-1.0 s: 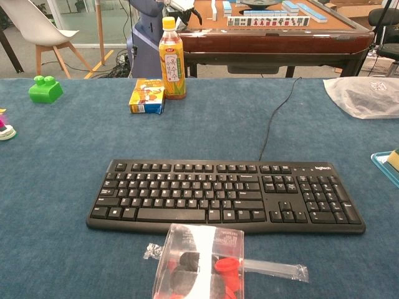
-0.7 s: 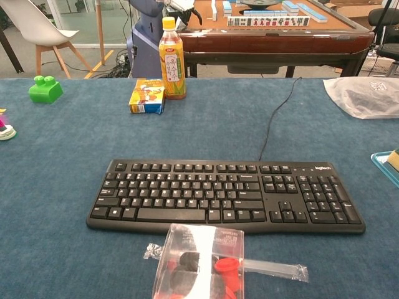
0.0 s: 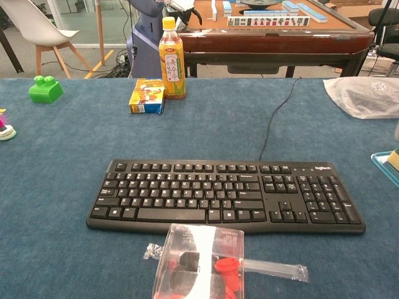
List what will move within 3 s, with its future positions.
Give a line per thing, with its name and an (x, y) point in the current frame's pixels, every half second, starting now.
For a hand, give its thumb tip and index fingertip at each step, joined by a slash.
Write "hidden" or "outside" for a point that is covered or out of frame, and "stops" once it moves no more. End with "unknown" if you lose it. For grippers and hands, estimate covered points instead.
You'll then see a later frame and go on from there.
robot hand: (398, 134)/(398, 138) (355, 135)/(320, 140) (322, 148)/(292, 154) (309, 159)/(283, 165) (307, 160)/(281, 166) (378, 136)/(352, 144) outside

